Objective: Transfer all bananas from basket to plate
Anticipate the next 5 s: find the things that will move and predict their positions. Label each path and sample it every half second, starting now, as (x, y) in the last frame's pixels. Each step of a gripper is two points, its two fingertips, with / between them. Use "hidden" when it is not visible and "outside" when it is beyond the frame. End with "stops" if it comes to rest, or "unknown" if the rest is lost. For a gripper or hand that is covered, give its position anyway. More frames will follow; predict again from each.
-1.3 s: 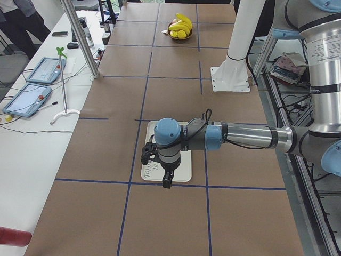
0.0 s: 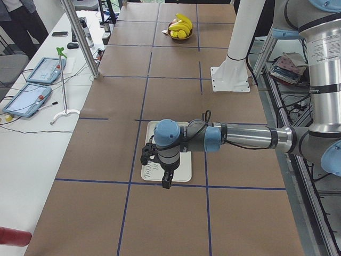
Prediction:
yellow banana: (185, 20) (185, 20) (185, 20) (185, 20) (185, 20) (185, 20) (189, 19) (194, 16) (191, 15) (187, 14) (181, 21)
robot's left gripper: (169, 185)/(174, 166) (169, 185)/(174, 166) (168, 184)/(174, 166) (169, 185)/(174, 167) (169, 185)/(175, 167) (169, 185)/(175, 167) (169, 185)/(174, 167) (169, 185)/(174, 166) (169, 183)/(174, 165) (155, 168)/(163, 152) (139, 146)/(150, 132)
robot's right gripper: (178, 4)/(180, 0) (177, 12)/(180, 8) (179, 17)/(182, 12) (180, 19)/(182, 14) (179, 21)/(181, 17) (179, 20)/(181, 18) (184, 18)/(185, 16) (188, 16)/(189, 14) (185, 11)/(186, 10) (178, 12)/(179, 11) (172, 15)/(173, 15)

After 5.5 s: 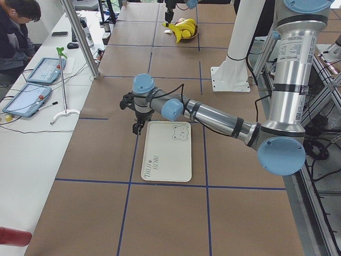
yellow banana: (174, 30) (173, 41) hidden hidden hidden (176, 56) (176, 56) (176, 57) (175, 59) (174, 61) (170, 64)
robot's left gripper: (139, 134)/(149, 122) (151, 104)/(159, 93) (167, 79)/(174, 67) (178, 65)/(185, 53) (179, 62)/(187, 51) (179, 64)/(186, 53) (181, 66)/(188, 55) (183, 65)/(188, 56) (184, 64)/(187, 58) (182, 64)/(185, 58) (175, 68)/(177, 63)
robot's right gripper: (168, 27)/(169, 27) (166, 40)/(167, 40) (166, 49)/(167, 49) (166, 54)/(168, 55) (169, 56)/(170, 57) (172, 58)/(173, 59) (171, 58)/(173, 59) (171, 57)/(172, 58) (169, 57)/(171, 58) (166, 54)/(170, 57) (163, 54)/(168, 56)

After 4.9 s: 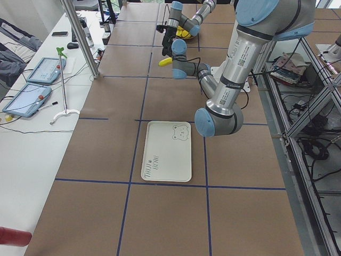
yellow banana: (172, 61) (163, 79) (155, 97) (158, 123) (161, 141) (164, 153) (167, 164) (165, 165) (163, 166) stops
robot's left gripper: (176, 66)/(179, 61) (166, 79)/(168, 73) (161, 99)/(162, 93) (164, 128)/(165, 122) (167, 147)/(169, 141) (170, 162)/(172, 156) (174, 167)/(175, 161) (171, 166)/(173, 160) (167, 168)/(169, 161) (164, 169)/(167, 159) (163, 162)/(167, 147)
robot's right gripper: (164, 54)/(168, 56) (161, 52)/(166, 51) (166, 46)/(170, 41) (170, 33)/(171, 28) (172, 21)/(171, 16) (173, 18)/(172, 13) stops

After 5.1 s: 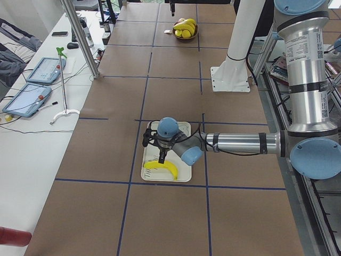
robot's left gripper: (162, 160)/(166, 144) (157, 143)/(161, 128) (156, 140)/(160, 126) stops
robot's right gripper: (174, 17)/(172, 12) (179, 14)/(178, 9) (181, 17)/(181, 12) (183, 27)/(184, 21) (185, 31)/(186, 25) (185, 31)/(186, 25) (186, 30)/(186, 24) (186, 31)/(187, 25) (186, 31)/(186, 28) (186, 31)/(186, 28) (185, 27)/(186, 25)

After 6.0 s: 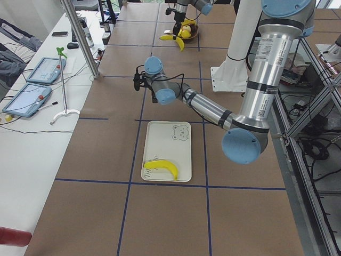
yellow banana: (174, 40) (177, 49) (179, 53) (181, 57) (182, 57) (182, 57) (182, 57) (180, 61) (177, 67) (174, 83) (171, 105)
robot's left gripper: (155, 103)/(155, 89) (163, 76)/(162, 62) (168, 64)/(167, 52) (173, 60)/(171, 47) (175, 60)/(173, 48) (175, 58)/(173, 51) (174, 57)/(173, 52) (174, 58)/(173, 53) (171, 62)/(170, 58) (164, 82)/(162, 77) (162, 105)/(160, 101)
robot's right gripper: (175, 40)/(176, 39) (177, 49)/(178, 48) (181, 54)/(182, 54) (183, 57)/(183, 56) (183, 57)/(184, 56) (183, 57)/(184, 56) (183, 57)/(184, 57) (182, 55)/(184, 54) (179, 51)/(181, 49) (174, 47)/(177, 44) (171, 41)/(174, 35)

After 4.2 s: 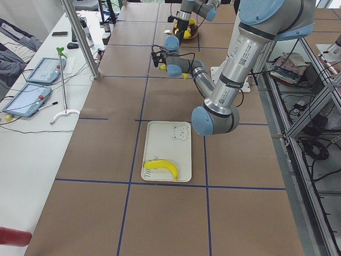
yellow banana: (175, 70) (173, 92) (170, 113) (167, 128) (165, 143) (163, 155) (163, 157) stops
robot's left gripper: (168, 70)/(167, 65) (161, 91)/(160, 87) (163, 117)/(162, 112) (158, 139)/(157, 134) (153, 154)/(152, 149) (153, 158)/(152, 153) (156, 162)/(154, 151) (156, 150)/(153, 135) (157, 137)/(156, 122) (157, 135)/(156, 120) (158, 134)/(157, 120)
robot's right gripper: (176, 49)/(179, 47) (172, 45)/(175, 40) (171, 37)/(173, 31) (172, 29)/(172, 23) (172, 27)/(172, 21) (173, 27)/(172, 21) (172, 27)/(172, 21) (173, 25)/(173, 19) (180, 21)/(179, 15) (183, 22)/(182, 16) (187, 24)/(185, 17)

